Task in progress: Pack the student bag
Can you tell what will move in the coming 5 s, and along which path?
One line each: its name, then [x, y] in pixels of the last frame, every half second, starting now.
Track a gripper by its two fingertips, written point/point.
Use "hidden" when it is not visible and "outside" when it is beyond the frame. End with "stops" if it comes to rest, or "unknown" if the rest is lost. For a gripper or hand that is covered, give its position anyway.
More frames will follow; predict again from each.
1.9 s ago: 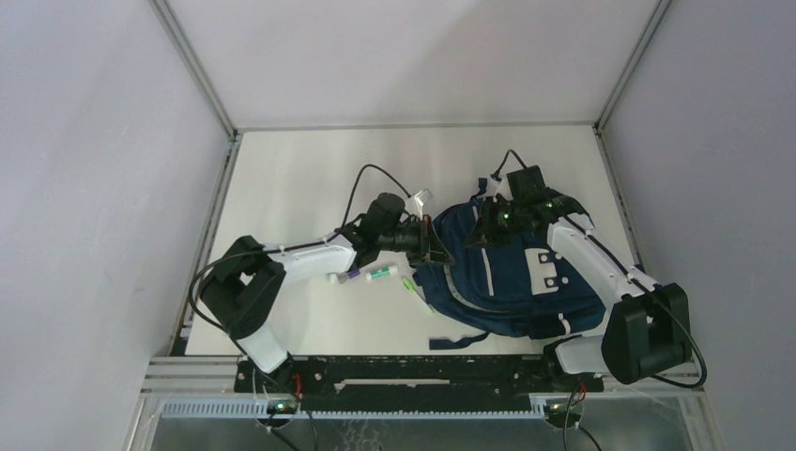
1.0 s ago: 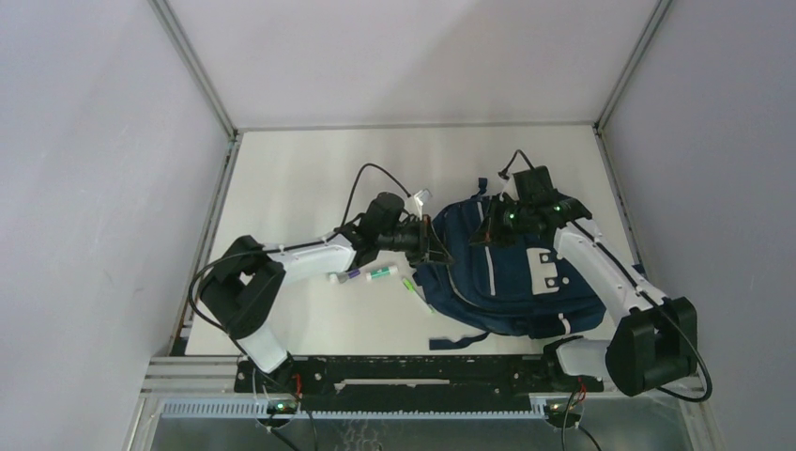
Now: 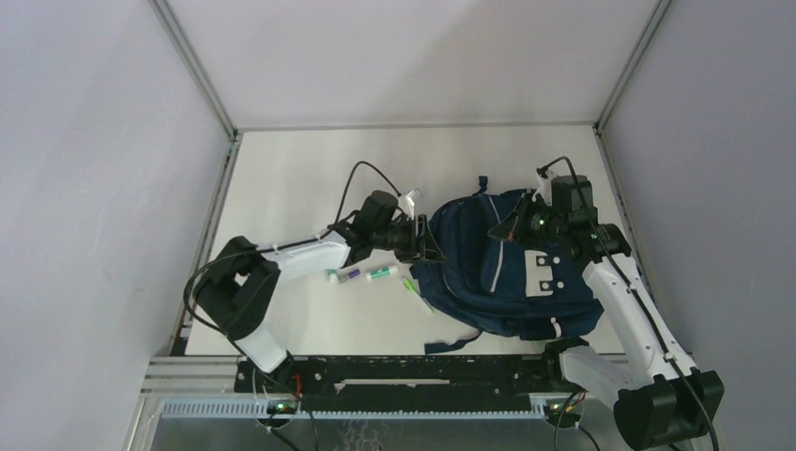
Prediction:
white and green glue stick: [331, 269] [331, 269] [333, 269] [340, 252] [387, 233] [457, 241] hidden hidden hidden hidden hidden
robot's left gripper: [434, 260]/[445, 258] [354, 245]/[375, 240] [321, 264]/[340, 256] [328, 262]/[328, 262] [408, 224]/[408, 224] [461, 242]/[461, 242] [464, 242]/[476, 239] [408, 247]/[424, 251] [393, 282]/[411, 278] [394, 287]/[407, 282] [404, 283]/[410, 281]
robot's right gripper: [492, 233]/[492, 233] [487, 234]/[487, 234] [480, 236]/[480, 236] [480, 235]/[480, 235] [480, 235]/[480, 235] [480, 235]/[480, 235] [480, 235]/[480, 235] [478, 236]/[478, 236] stops

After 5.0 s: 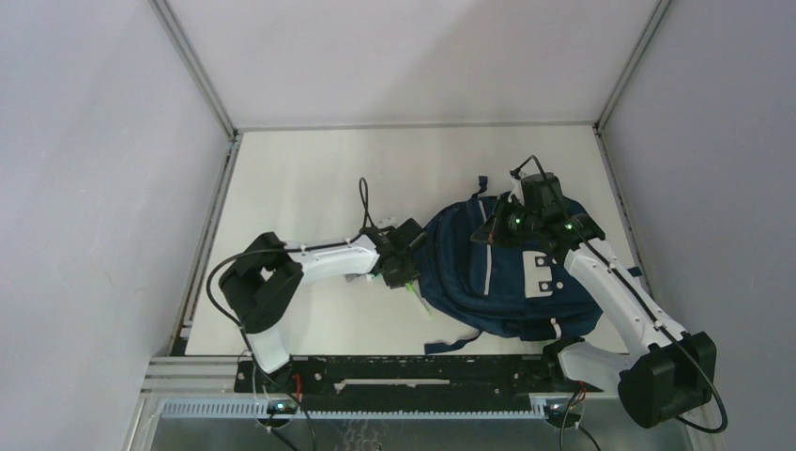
white and green glue stick: [382, 273] [382, 273] [382, 273] [382, 273] [382, 273] [382, 273] [383, 273] [385, 272] [442, 244] [465, 234] [461, 237]
white pen with lime cap: [417, 297] [435, 277] [452, 258] hidden hidden hidden hidden hidden hidden hidden hidden
robot's left gripper: [404, 283]/[409, 281] [403, 267]/[404, 266] [449, 226]/[450, 225] [466, 238]/[480, 234] [421, 237]/[437, 239] [381, 259]/[399, 271] [381, 265]/[396, 277] [392, 272]/[392, 272] [449, 224]/[450, 223] [474, 224]/[475, 223] [463, 230]/[464, 229]

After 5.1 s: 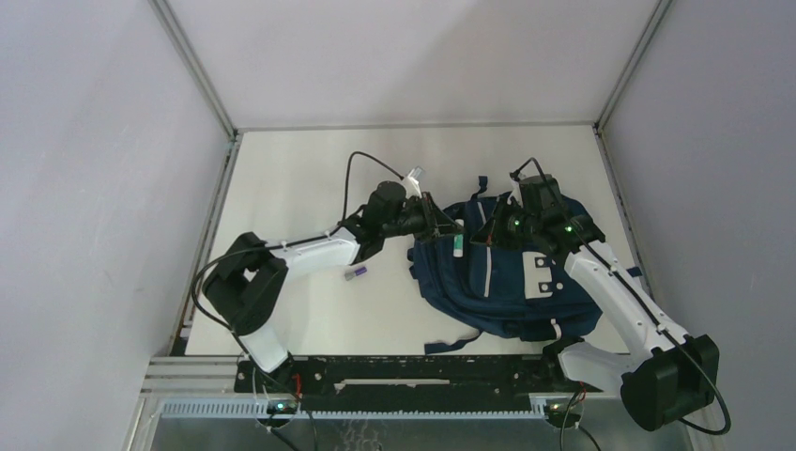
white and green glue stick: [459, 238] [459, 241] [461, 247] [465, 255] hidden hidden hidden hidden hidden hidden hidden
small purple and grey tube: [356, 273] [356, 273] [356, 273] [356, 273] [356, 273] [356, 273] [355, 273] [358, 270] [390, 263] [455, 257] hidden
robot's left gripper: [461, 230]/[462, 230] [462, 233]/[463, 232] [463, 239]/[464, 238] [461, 242]/[467, 239] [441, 246]/[448, 243] [342, 269]/[361, 269] [340, 276]/[358, 277] [352, 272]/[358, 272] [396, 255]/[397, 255] [461, 254]/[462, 254] [458, 250]/[471, 248]

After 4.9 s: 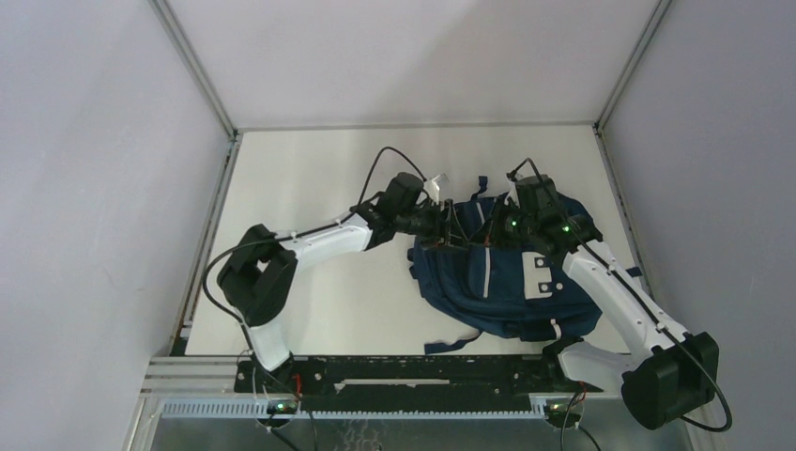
navy blue backpack: [507, 265] [507, 265] [504, 268] [504, 268] [480, 244] [436, 239] [437, 237] [440, 235] [441, 231] stops
robot's left gripper: [459, 250]/[472, 248] [434, 235]/[443, 234] [403, 221]/[417, 218] [427, 247]/[433, 246] [407, 242]/[407, 242] [418, 288]/[429, 290] [367, 243]/[382, 242] [374, 253]/[382, 249] [409, 267]/[421, 266] [369, 252]/[378, 249] [373, 263]/[381, 259]
robot's right gripper: [471, 241]/[471, 241] [471, 244]/[471, 244] [460, 248]/[490, 249] [534, 269]/[555, 291] [499, 252]/[515, 268] [469, 196]/[489, 208] [462, 261]/[486, 268] [479, 287]/[493, 297] [500, 249]/[518, 262] [493, 245]/[517, 252] [438, 281]/[464, 275]

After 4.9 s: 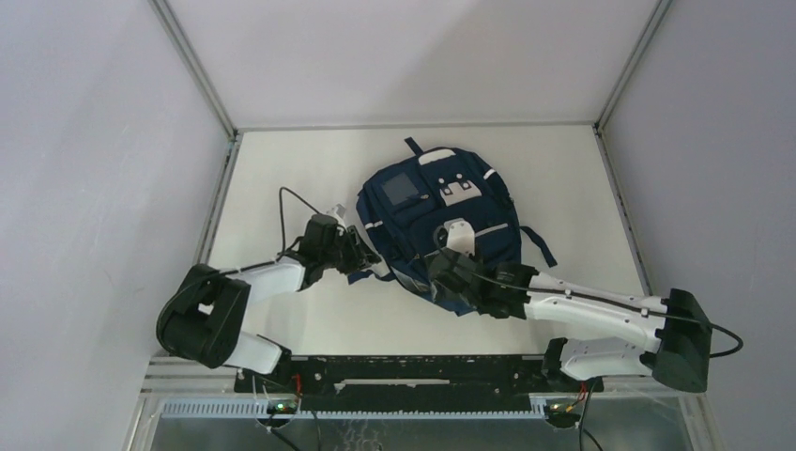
navy blue backpack: [439, 229] [446, 227] [453, 224] [455, 223] [455, 223] [456, 222] stops
robot's left gripper: [371, 263]/[380, 259] [390, 260]/[391, 259] [439, 262]/[446, 262] [370, 241]/[385, 236] [385, 254]/[397, 248] [396, 246]/[396, 246] [414, 259]/[414, 259] [416, 255]/[416, 255] [402, 258]/[420, 254] [411, 266]/[411, 266] [412, 260]/[412, 260]
robot's right gripper: [437, 283]/[462, 276] [446, 268]/[473, 266] [487, 258]/[511, 268] [487, 278]/[509, 290] [481, 290]/[499, 302] [483, 284]/[498, 296] [503, 271]/[514, 279] [462, 258]/[482, 262] [439, 285]/[462, 281] [443, 284]/[462, 283] [434, 280]/[443, 282]

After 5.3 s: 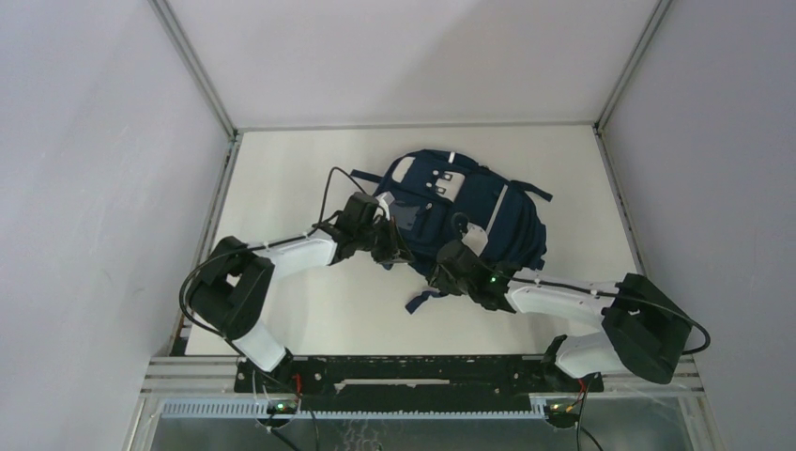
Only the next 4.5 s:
navy blue backpack: [460, 218] [461, 218] [461, 217] [461, 217] [461, 217] [460, 217] [458, 216] [456, 216] [447, 215] [444, 215]
robot's left gripper: [414, 259]/[414, 259] [412, 260]/[412, 260] [411, 257]/[411, 257] [409, 253]/[409, 253] [407, 253]/[407, 253] [405, 253]/[405, 253] [404, 252]/[404, 252] [397, 246]/[397, 246] [383, 239]/[383, 239] [388, 242]/[388, 242]
robot's right gripper: [429, 276]/[438, 279] [426, 275]/[435, 276] [425, 273]/[436, 272] [431, 257]/[443, 256] [431, 258]/[438, 257] [425, 263]/[432, 261] [426, 262]/[430, 260] [428, 261]/[428, 261] [447, 279]/[447, 279] [408, 270]/[417, 266]

